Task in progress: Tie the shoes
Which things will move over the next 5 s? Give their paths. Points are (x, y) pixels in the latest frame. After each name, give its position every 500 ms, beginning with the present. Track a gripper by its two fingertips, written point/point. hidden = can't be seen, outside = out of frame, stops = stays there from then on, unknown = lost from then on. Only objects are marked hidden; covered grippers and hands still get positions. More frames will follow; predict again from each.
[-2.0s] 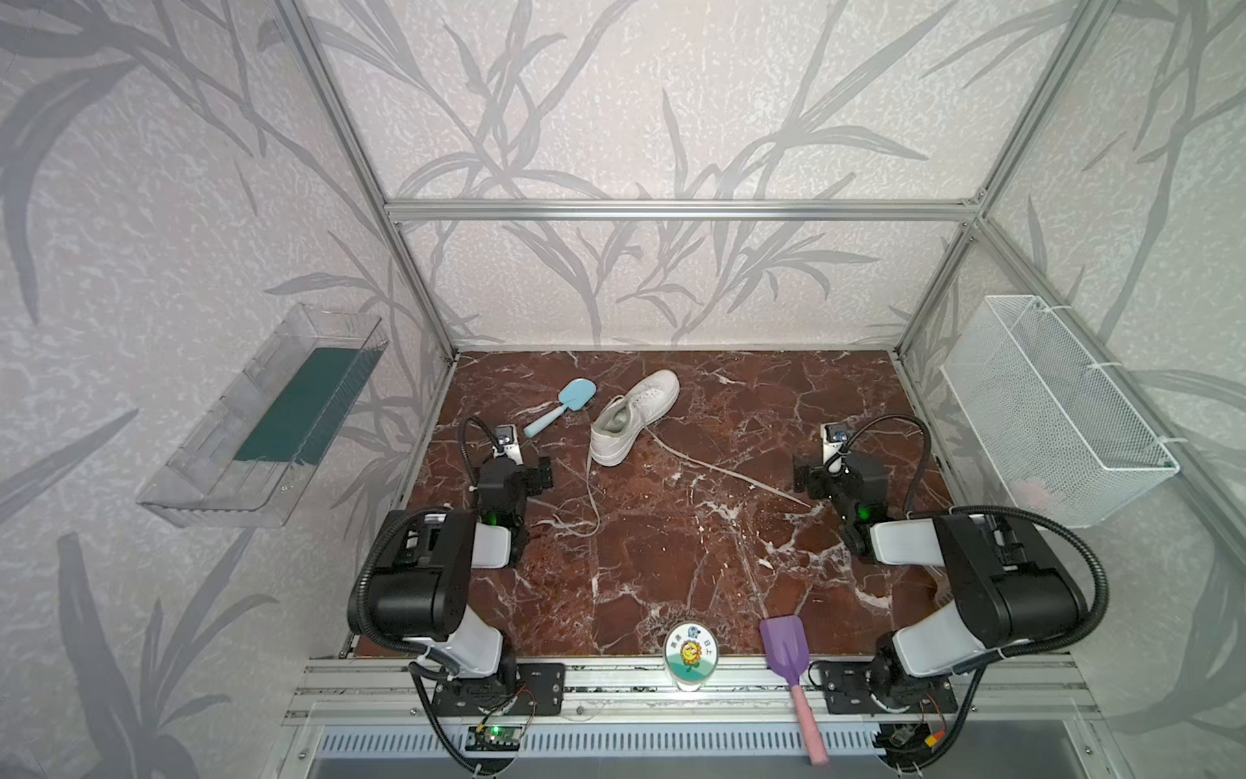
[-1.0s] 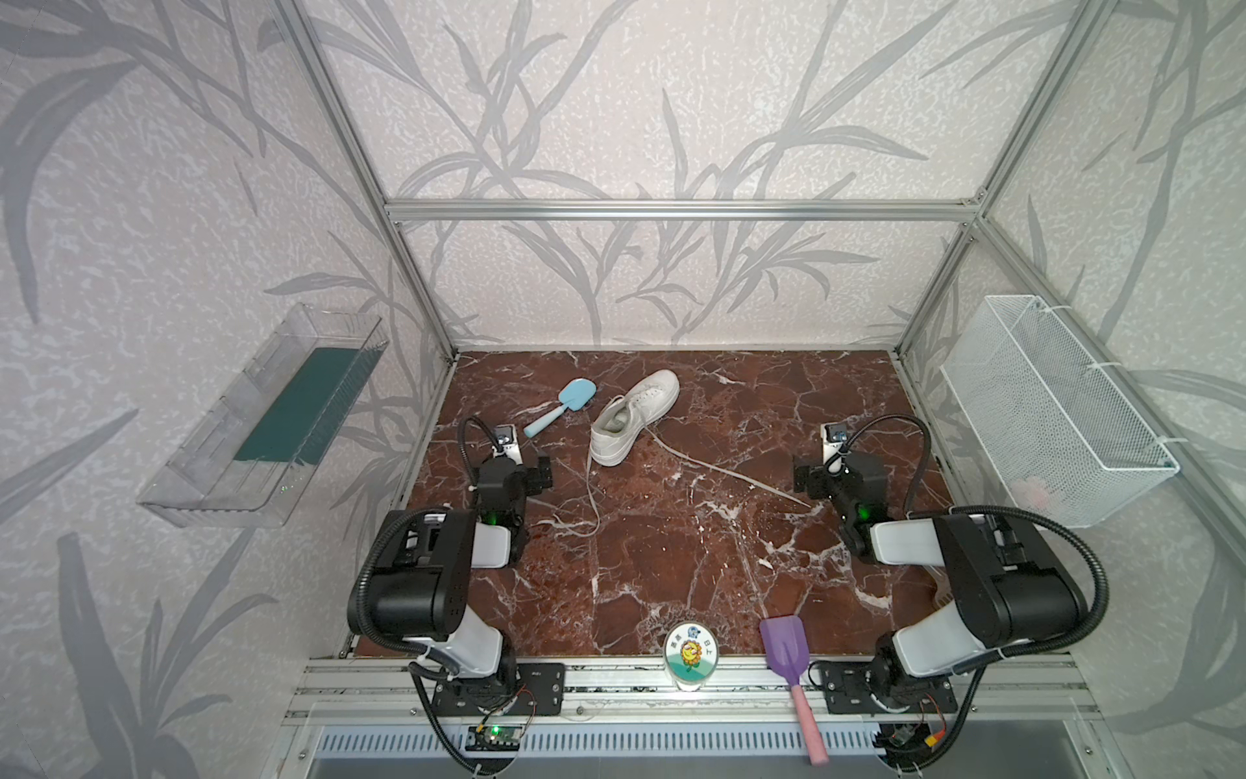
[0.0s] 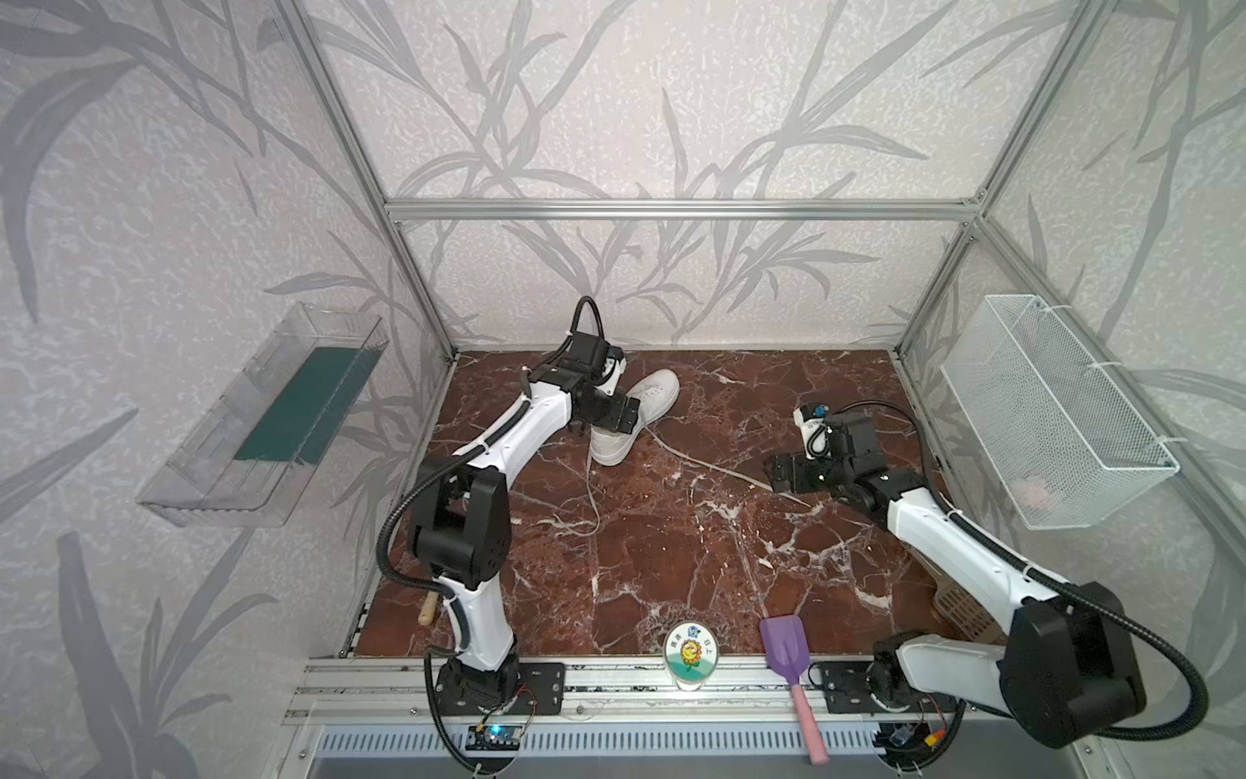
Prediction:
white sneaker: (633, 417) (633, 417) (637, 423) (646, 440) (657, 465) stops
left gripper: (613, 425)/(641, 427) (633, 432)/(662, 436) (644, 440)/(674, 444) (658, 462)/(693, 465) (666, 489)/(704, 493) (658, 479)/(696, 482) (628, 474)/(667, 476) (572, 497)/(617, 497) (563, 506)/(607, 505) (572, 507)/(603, 506) (582, 504)/(592, 504)
right gripper: (765, 469)/(794, 469) (763, 467)/(792, 467) (763, 469)/(792, 469) (765, 471)/(794, 471) (764, 476)/(793, 476) (766, 481)/(797, 482) (769, 487)/(801, 489) (769, 491)/(803, 493) stops

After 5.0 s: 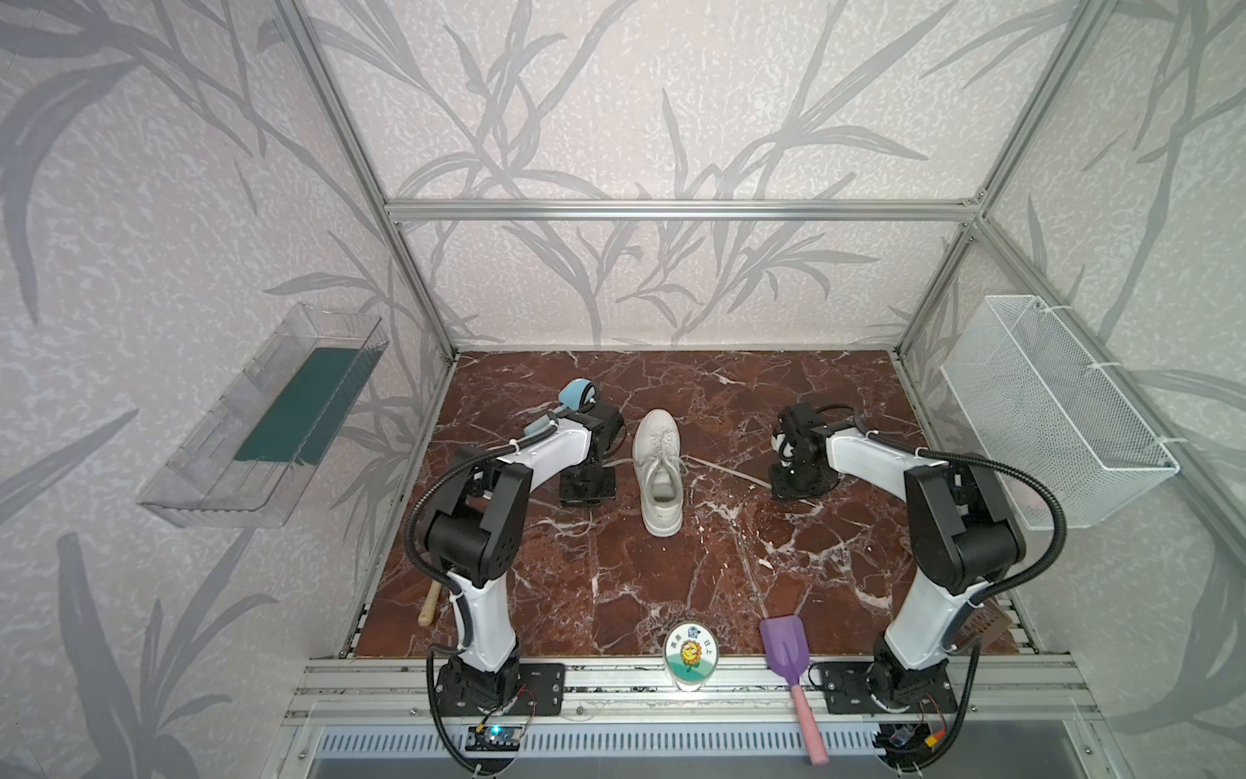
white shoelace: (670, 471) (670, 467) (670, 465) (670, 462) (660, 456) (635, 452) (624, 456) (614, 461) (608, 464) (613, 459) (629, 448)
left gripper: (582, 504)/(592, 504) (582, 493)/(590, 493) (576, 491)/(584, 491) (578, 493)/(586, 493) (582, 510)/(590, 508) (582, 532)/(590, 530) (581, 537)/(589, 535) (581, 542)/(588, 540) (586, 523)/(593, 520) (609, 457)/(615, 453) (665, 410)/(671, 408)
right gripper: (775, 497)/(796, 499) (779, 493)/(790, 495) (777, 491)/(785, 493) (775, 473)/(781, 475) (701, 386)/(705, 389) (588, 382)/(592, 386) (567, 402)/(573, 407) (546, 422)/(554, 428) (567, 421)/(580, 429) (665, 395)/(684, 412) (759, 400)/(781, 423)

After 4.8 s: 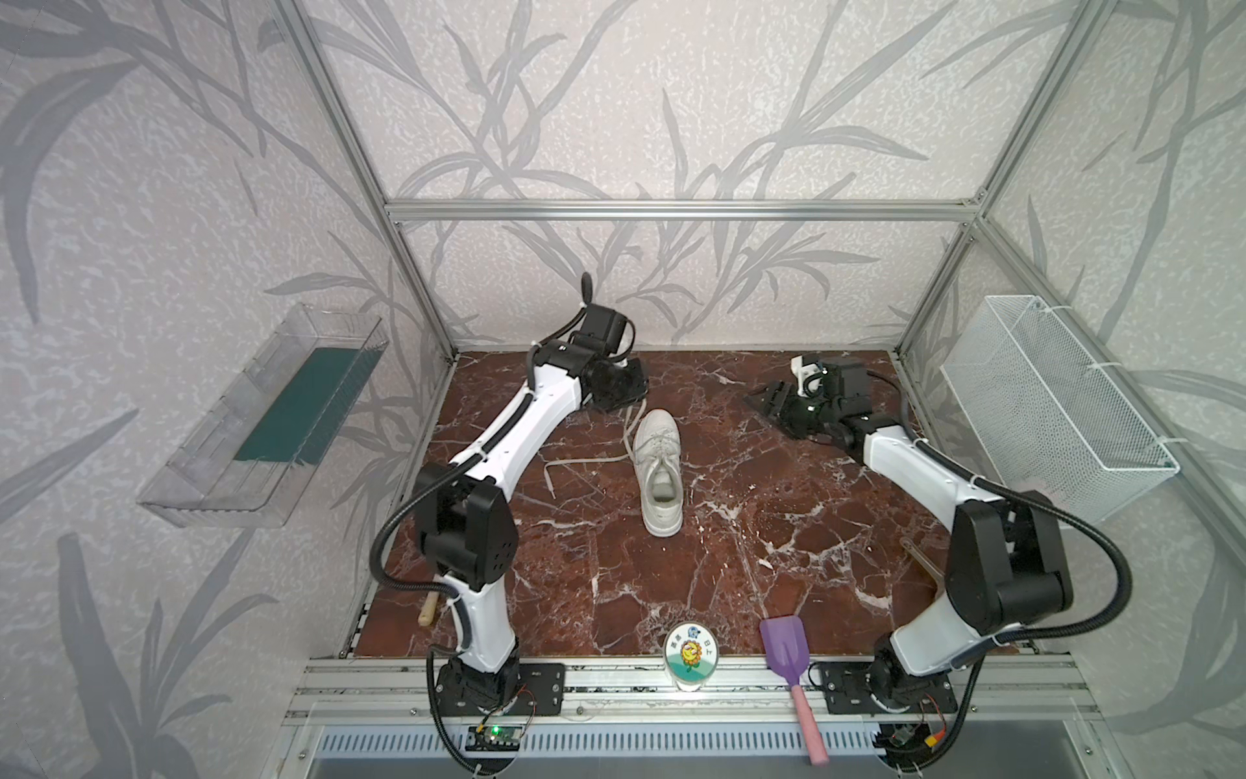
white shoelace: (621, 448) (640, 449) (653, 451) stops
left gripper: (639, 401)/(644, 399) (704, 423)/(710, 421) (742, 441)/(748, 439) (740, 443)/(746, 441) (739, 436)/(745, 434) (737, 435)/(743, 433) (736, 434)/(742, 432) (731, 437)/(746, 431) (710, 426)/(734, 417) (677, 417)/(704, 406) (641, 428)/(668, 412)
right gripper: (748, 395)/(769, 419) (776, 406)/(799, 428) (795, 420)/(821, 442) (794, 437)/(821, 460) (779, 447)/(803, 468) (757, 446)/(776, 466) (739, 444)/(756, 461) (733, 444)/(744, 454) (734, 448)/(742, 454) (741, 447)/(751, 455) (754, 441)/(770, 454)

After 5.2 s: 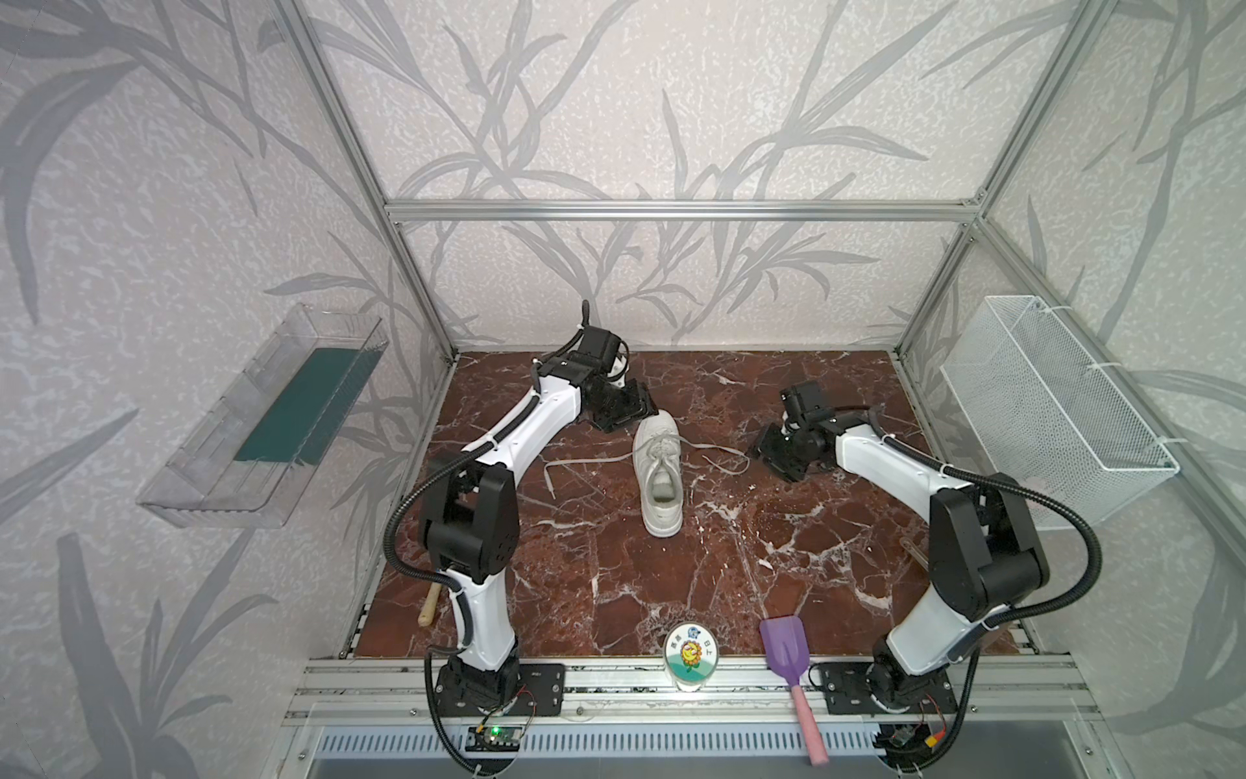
right gripper: (748, 450)/(769, 467) (730, 456)/(751, 483) (722, 456)/(744, 479) (718, 456)/(736, 471) (734, 458)/(750, 473) (742, 458)/(759, 473) (735, 460)/(751, 474) (731, 461)/(747, 475) (728, 462)/(743, 476) (723, 467)/(736, 481) (713, 462)/(724, 476)

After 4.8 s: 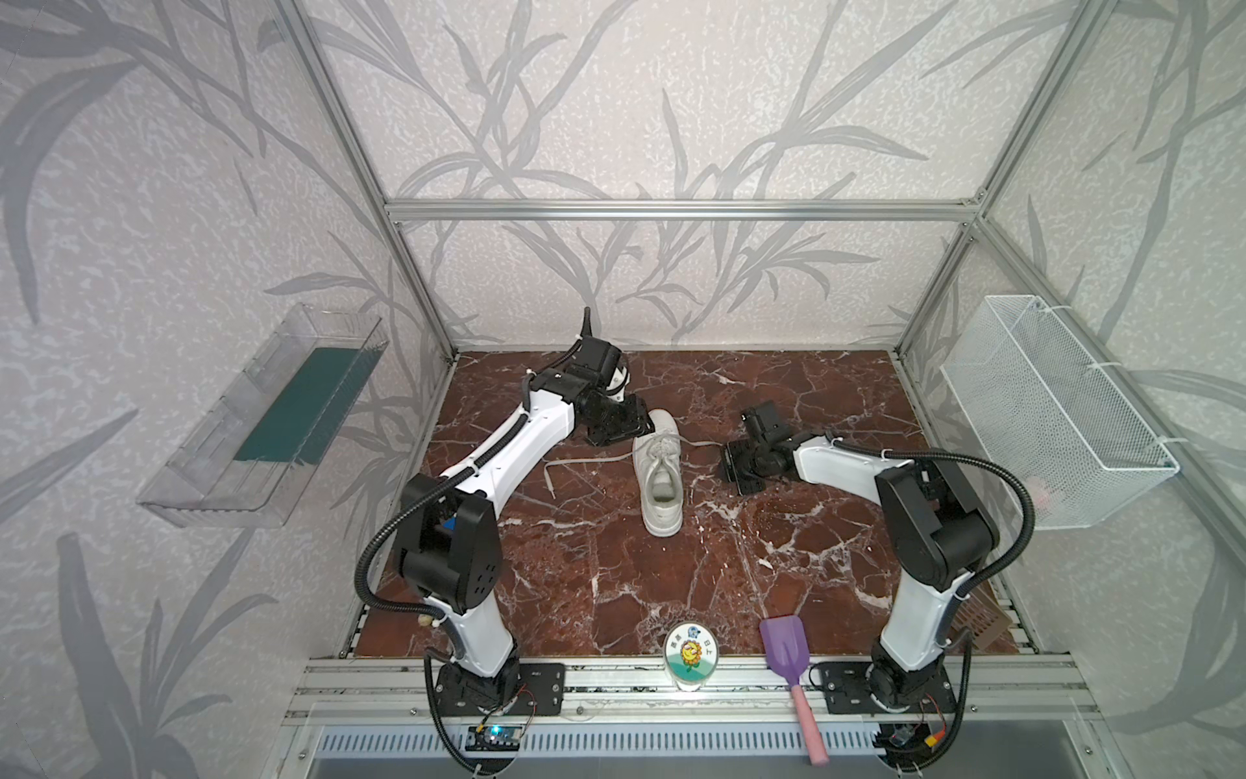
left gripper: (621, 442)/(652, 428) (626, 444)/(655, 430) (629, 444)/(658, 432) (631, 446)/(660, 432) (637, 448)/(664, 436) (643, 450)/(667, 439) (650, 450)/(669, 441) (657, 448)/(667, 442) (660, 431)/(666, 427) (661, 405)/(667, 401) (663, 395)/(669, 391)
right gripper: (716, 465)/(728, 479) (709, 458)/(719, 471) (701, 452)/(709, 464) (691, 450)/(699, 460) (685, 449)/(693, 457) (681, 448)/(689, 456) (680, 448)/(688, 456) (681, 446)/(688, 459) (699, 445)/(706, 471) (722, 428)/(737, 457) (684, 404)/(694, 423)

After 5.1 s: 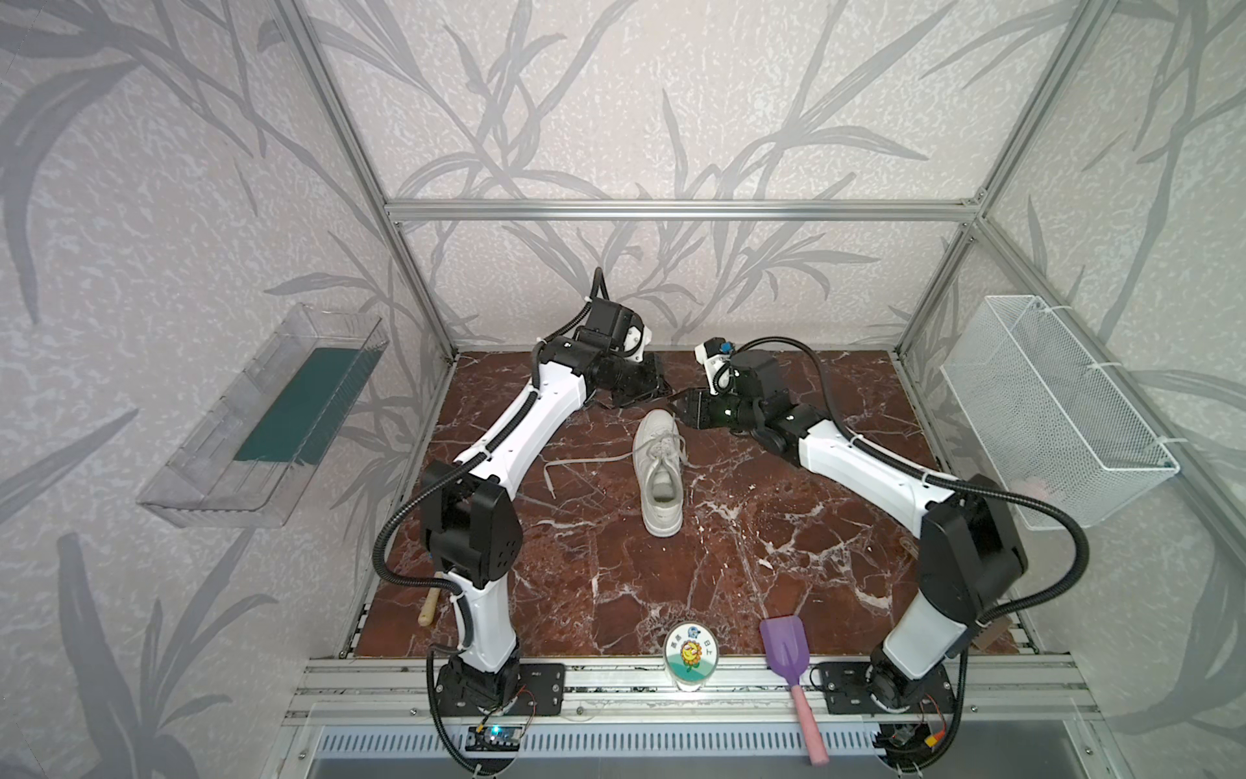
white shoelace: (642, 446) (642, 444) (642, 444) (642, 444) (642, 444) (642, 444) (642, 444) (644, 444) (652, 438) (664, 431) (674, 435)
left gripper: (664, 393)/(670, 389) (652, 391)/(661, 384) (626, 398)/(643, 385) (593, 441)/(615, 428) (578, 455)/(606, 448) (578, 452)/(609, 448) (585, 456)/(609, 454) (592, 456)/(604, 456) (584, 446)/(592, 446) (570, 432)/(578, 432) (561, 428)/(569, 428)
right gripper: (674, 399)/(681, 417) (664, 406)/(672, 414) (671, 400)/(677, 408) (670, 399)/(676, 407) (670, 399)/(676, 407) (671, 399)/(677, 407) (673, 399)/(679, 407) (675, 399)/(681, 407) (700, 391)/(706, 397) (753, 389)/(759, 395) (801, 418)/(807, 424)

